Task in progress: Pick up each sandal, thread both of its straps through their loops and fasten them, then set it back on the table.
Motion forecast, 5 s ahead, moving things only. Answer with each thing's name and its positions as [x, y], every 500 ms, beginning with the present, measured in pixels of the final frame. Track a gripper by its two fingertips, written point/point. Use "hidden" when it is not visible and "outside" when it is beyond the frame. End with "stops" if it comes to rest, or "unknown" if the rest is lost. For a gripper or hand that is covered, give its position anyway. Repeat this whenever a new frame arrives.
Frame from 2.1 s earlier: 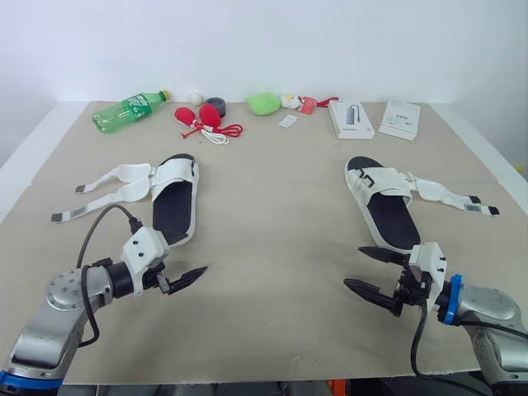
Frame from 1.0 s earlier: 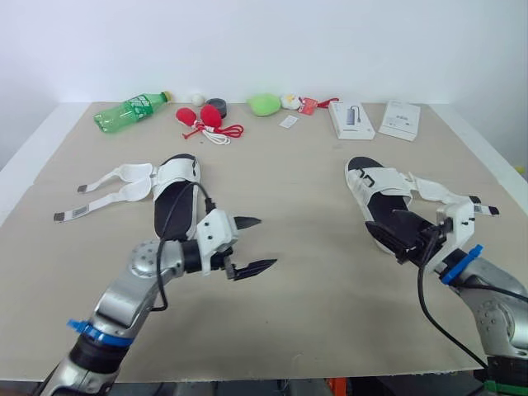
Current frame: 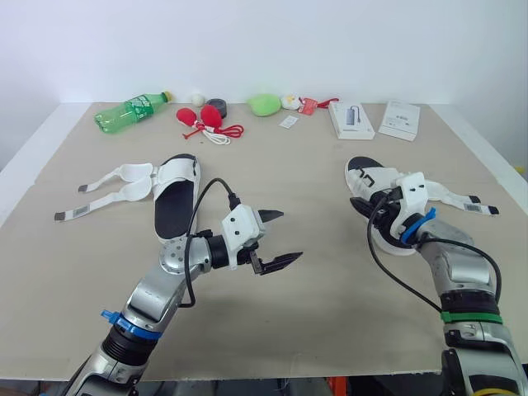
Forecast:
white sandal with black insole: [386, 203] [358, 207] [309, 243] [305, 248] stops
left gripper: [285, 214]/[304, 252] [275, 209]/[294, 247] [256, 210]/[273, 249] [253, 222]/[266, 254] [258, 245]/[260, 250] [262, 248]/[263, 252] [262, 250]/[262, 254] [262, 250]/[262, 254] [263, 250]/[264, 254] [265, 251]/[266, 255] [268, 252]/[268, 256]
right gripper: [371, 196]/[350, 199] [343, 207]/[339, 210] [317, 260]/[313, 267] [320, 254]/[315, 272] [319, 223]/[327, 253] [297, 197]/[304, 200] [293, 192]/[300, 197] [292, 196]/[298, 200] [290, 198]/[296, 202] [288, 201]/[294, 204] [289, 203]/[294, 206]

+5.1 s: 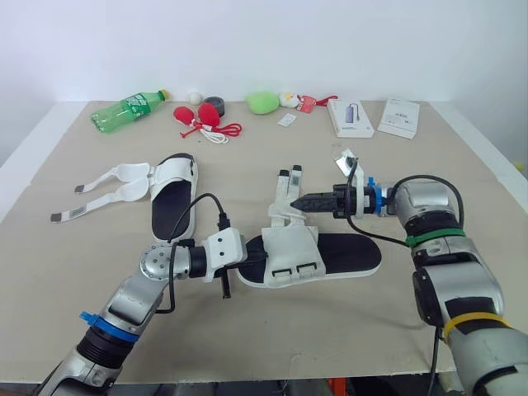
right gripper: [290, 204]/[294, 206] [290, 193]/[297, 197] [283, 190]/[291, 194] [283, 189]/[289, 192] [288, 178]/[291, 180] [293, 179]/[295, 182] [298, 199]/[300, 202] [301, 223]/[305, 226] [303, 237]/[309, 247] [284, 193]/[287, 213] [274, 203]/[271, 215]

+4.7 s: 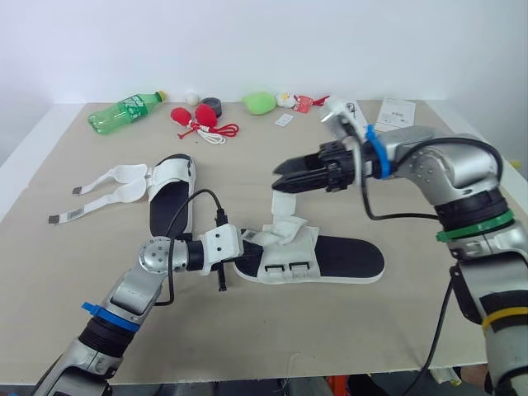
right gripper: [273, 172]/[271, 186] [274, 224]/[271, 233] [267, 232]/[265, 239] [259, 241]/[260, 245] [264, 230]/[265, 233] [276, 205]/[275, 208] [289, 217]/[290, 216] [304, 233]/[304, 227] [310, 224]/[305, 217] [309, 229]/[303, 217] [317, 218]/[313, 177]

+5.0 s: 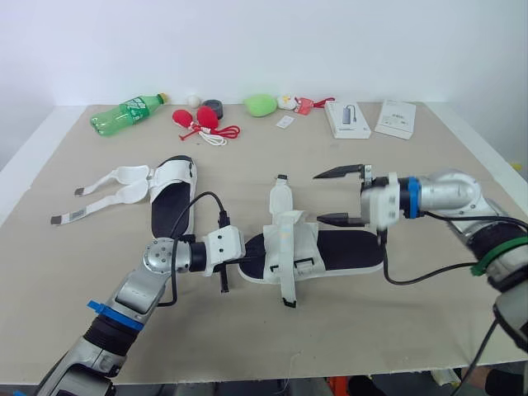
white sandal with black insole: [308, 250] [310, 250] [311, 250] [312, 247] [308, 242] [307, 240] [308, 238] [311, 238] [312, 240] stops
left gripper: [265, 251]/[266, 255] [268, 249]/[268, 254] [269, 248]/[270, 252] [271, 240]/[272, 244] [267, 230]/[268, 234] [267, 231]/[268, 235] stops
right gripper: [317, 218]/[313, 177] [322, 220]/[326, 233] [323, 282]/[326, 290] [304, 277]/[299, 302] [293, 272]/[285, 297] [287, 275]/[289, 279] [294, 224]/[296, 226] [301, 231]/[303, 234] [303, 236]/[305, 238] [303, 237]/[305, 239] [300, 233]/[303, 235]

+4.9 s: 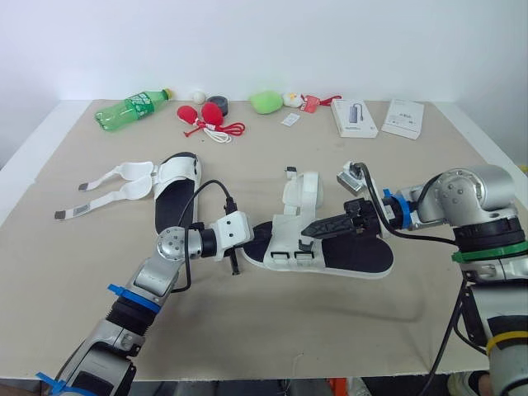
white sandal with black insole: [314, 243] [315, 244] [315, 245] [315, 245] [316, 248] [316, 250] [317, 249] [318, 252] [319, 253] [314, 248] [308, 238]
right gripper: [300, 233]/[303, 234] [300, 235]/[303, 237] [300, 237]/[303, 239] [300, 239]/[303, 240] [299, 247]/[302, 248] [297, 256]/[300, 258] [291, 230]/[294, 233] [293, 250]/[295, 253] [316, 249]/[319, 260] [317, 258]/[315, 280] [305, 274]/[301, 294]

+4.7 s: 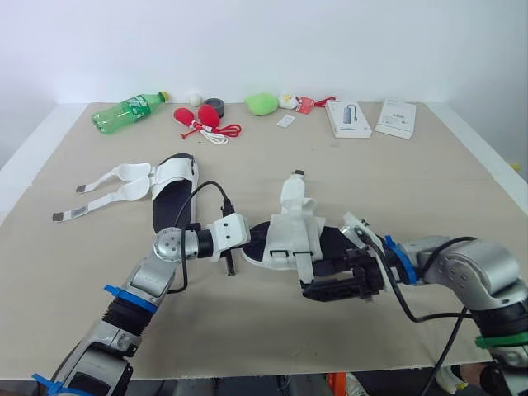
white sandal with black insole: [310, 243] [306, 235] [303, 227] stops
right gripper: [308, 268]/[302, 294] [304, 279]/[300, 294] [299, 289]/[297, 295] [299, 288]/[298, 292] [299, 285]/[300, 288] [299, 281]/[302, 285] [299, 306]/[303, 309] [300, 312]/[304, 315] [323, 262]/[333, 305] [303, 262]/[323, 296] [295, 273]/[312, 293]

